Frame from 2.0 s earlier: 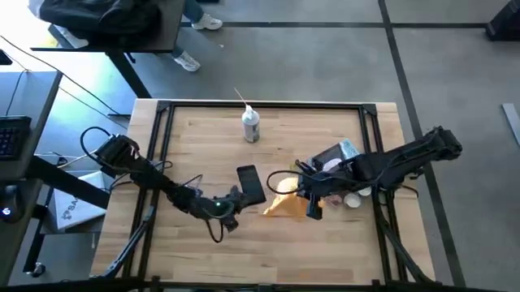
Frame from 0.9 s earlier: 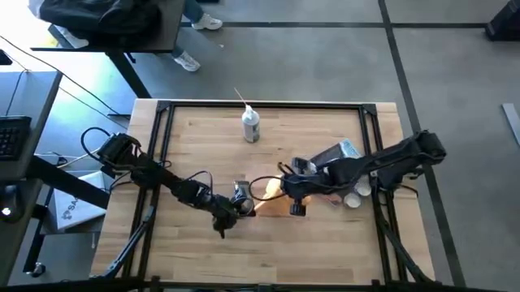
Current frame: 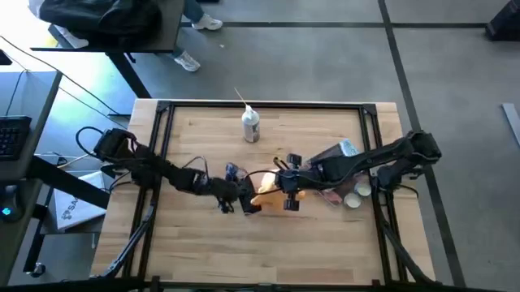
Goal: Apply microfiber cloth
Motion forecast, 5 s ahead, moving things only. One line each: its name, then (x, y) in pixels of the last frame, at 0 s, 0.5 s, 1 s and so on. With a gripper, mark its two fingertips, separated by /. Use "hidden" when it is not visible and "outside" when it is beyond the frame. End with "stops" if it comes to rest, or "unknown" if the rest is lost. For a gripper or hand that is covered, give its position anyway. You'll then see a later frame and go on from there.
orange microfiber cloth: (275, 191) (258, 198) (257, 203) (267, 197) (256, 204) (257, 206) (262, 196) (258, 198) (255, 199) (255, 205) (260, 214)
left gripper: (249, 192)/(248, 197) (251, 183)/(249, 188) (253, 180)/(251, 186) (252, 180)/(250, 185) (253, 178)/(251, 184) (253, 177)/(251, 184) stops
right gripper: (274, 187)/(274, 183) (253, 197)/(253, 194) (250, 200)/(250, 197) (264, 194)/(264, 191) (251, 201)/(251, 198) (250, 204)/(249, 200) (256, 195)/(256, 191) (253, 197)/(253, 194) (249, 197)/(249, 194) (251, 204)/(252, 200) (257, 213)/(258, 210)

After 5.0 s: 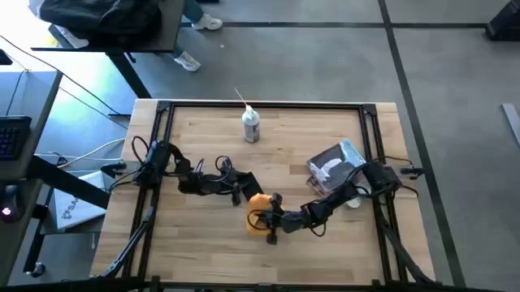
black smartphone: (253, 190) (252, 191) (251, 190) (249, 196) stops
orange microfiber cloth: (260, 214) (265, 191) (264, 191) (256, 202) (254, 207) (253, 210) (253, 222) (272, 214) (282, 211) (279, 182) (280, 163)
left gripper: (252, 174)/(251, 182) (253, 174)/(251, 182) (253, 172)/(251, 182) (250, 172)/(252, 181) (249, 172)/(252, 180) (249, 171)/(252, 179) (249, 170)/(252, 179) (249, 167)/(251, 175) (231, 161)/(233, 170) (220, 160)/(222, 169) (212, 161)/(213, 170)
right gripper: (257, 213)/(258, 210) (261, 193)/(262, 191) (259, 190)/(260, 187) (252, 201)/(253, 198) (249, 206)/(250, 203) (248, 209)/(249, 206) (249, 220)/(249, 217) (270, 211)/(271, 208) (285, 206)/(287, 203) (288, 176)/(290, 173) (289, 157)/(291, 153)

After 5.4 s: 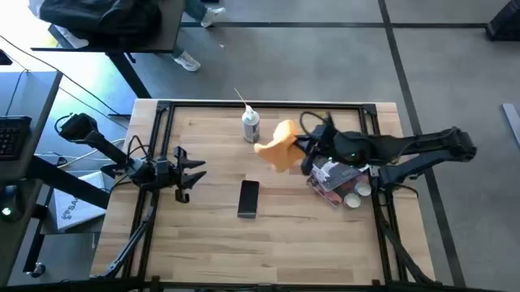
orange microfiber cloth: (281, 147) (287, 148) (273, 148) (260, 147) (269, 156) stops
left gripper: (206, 162)/(206, 171) (197, 161)/(198, 170) stops
right gripper: (290, 141)/(291, 138) (291, 142)/(292, 139) (276, 143)/(275, 140) (261, 141)/(260, 138) (273, 149)/(272, 145) (279, 156)/(275, 149) (298, 161)/(292, 153) (328, 155)/(329, 145) (345, 154)/(350, 141) (339, 162)/(342, 148) (334, 170)/(333, 155)

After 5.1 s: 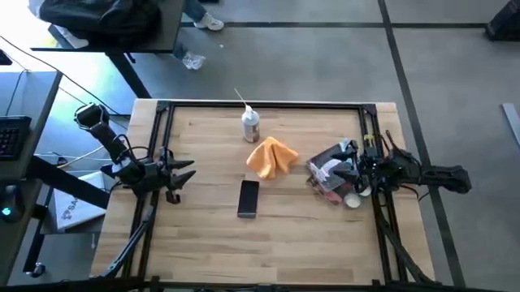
left gripper: (195, 161)/(197, 170) (196, 163)/(198, 172) (204, 167)/(205, 177) (211, 170)/(210, 179) (212, 170)/(210, 179) (213, 166)/(210, 176) (209, 153)/(208, 162) (203, 152)/(204, 161) (204, 160)/(204, 169) (206, 165)/(204, 174) (206, 168)/(205, 177)

